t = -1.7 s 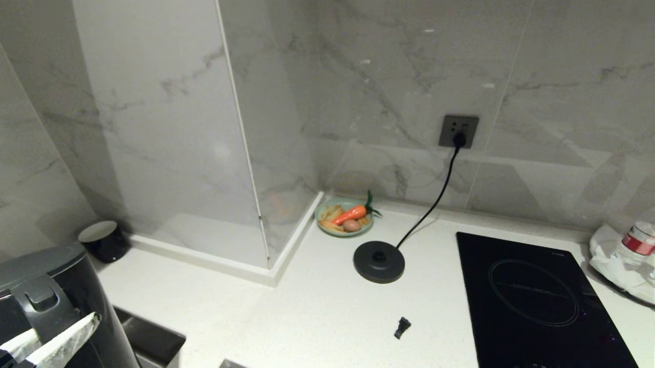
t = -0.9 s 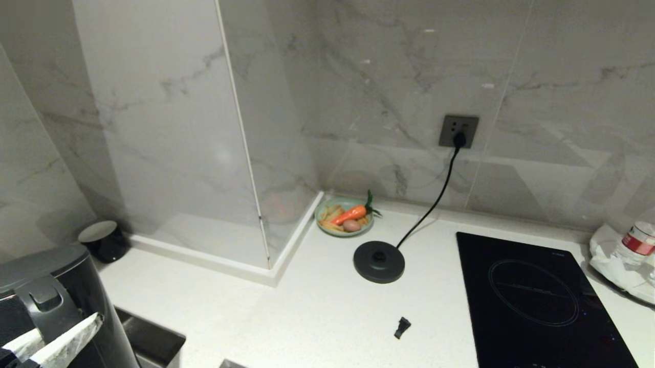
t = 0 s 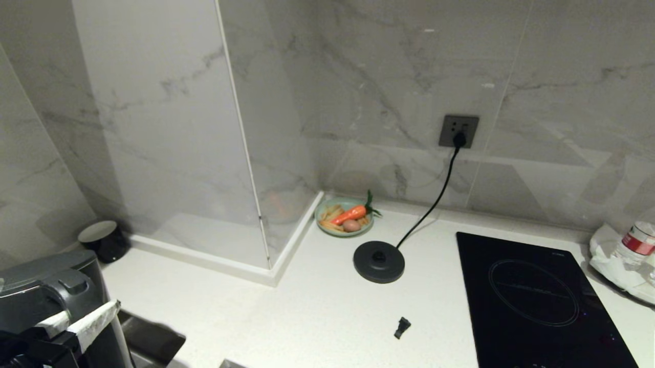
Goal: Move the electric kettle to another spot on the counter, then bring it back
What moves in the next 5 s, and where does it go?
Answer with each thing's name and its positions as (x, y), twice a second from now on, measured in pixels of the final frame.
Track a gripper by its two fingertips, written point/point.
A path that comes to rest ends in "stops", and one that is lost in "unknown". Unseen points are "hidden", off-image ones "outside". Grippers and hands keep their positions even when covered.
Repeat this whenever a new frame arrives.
black electric kettle: (61, 325) (57, 325) (53, 325) (49, 324) (46, 321) (42, 321) (42, 321) (48, 321) (46, 321) stops
robot's left gripper: (97, 289)/(114, 290) (90, 291)/(107, 292) (78, 294)/(95, 295) (62, 288)/(79, 289) (58, 287)/(75, 288) (52, 288)/(69, 289) (51, 288)/(68, 290) (54, 289)/(70, 292) (53, 290)/(69, 293) (52, 289)/(69, 292) (48, 296)/(64, 299)

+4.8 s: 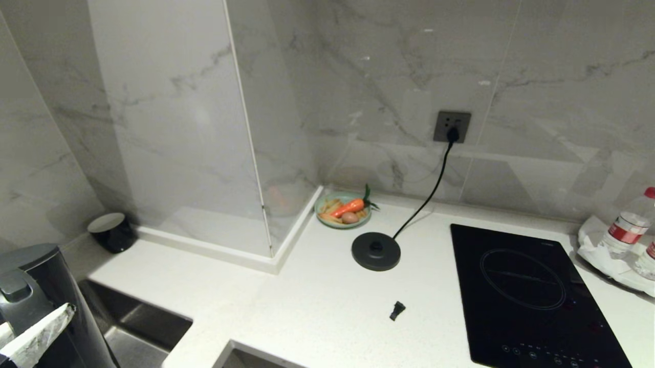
black electric kettle: (40, 322) (45, 321) (50, 320) (84, 292) (136, 251) (166, 245) (174, 254) (176, 265) (176, 270) (186, 266) (192, 264)
robot's left gripper: (49, 291)/(65, 294) (45, 311)/(61, 315) (45, 303)/(60, 308) (97, 237)/(112, 239) (167, 182)/(181, 182) (201, 184)/(213, 183) (213, 197)/(224, 196) (212, 228)/(223, 226) (219, 238)/(229, 237) (241, 234)/(250, 234) (242, 240)/(258, 239)

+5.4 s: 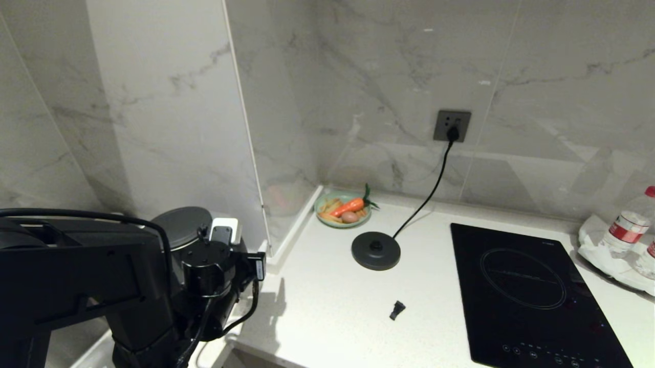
robot's left gripper: (233, 238)/(266, 237) (219, 243)/(262, 242) (209, 254)/(257, 255) (203, 259)/(255, 261) (164, 253)/(215, 253) (121, 239)/(124, 239) outside outside outside outside outside

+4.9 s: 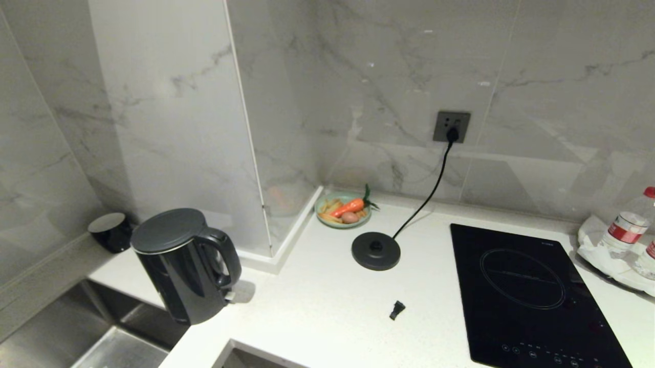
black electric kettle: (186, 266) (186, 266) (186, 266) (186, 266) (186, 266) (186, 266) (179, 268) (120, 290) (50, 321) (46, 321) (39, 321)

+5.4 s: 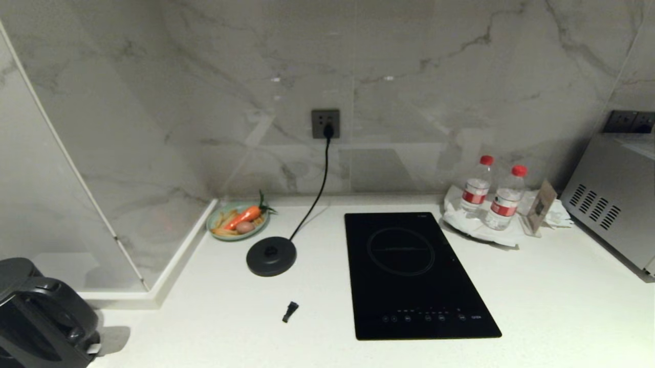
black electric kettle: (33, 322) (31, 319) (30, 317) (30, 316) (27, 314) (19, 306) (11, 294) (4, 282) (3, 261) (4, 243) hidden

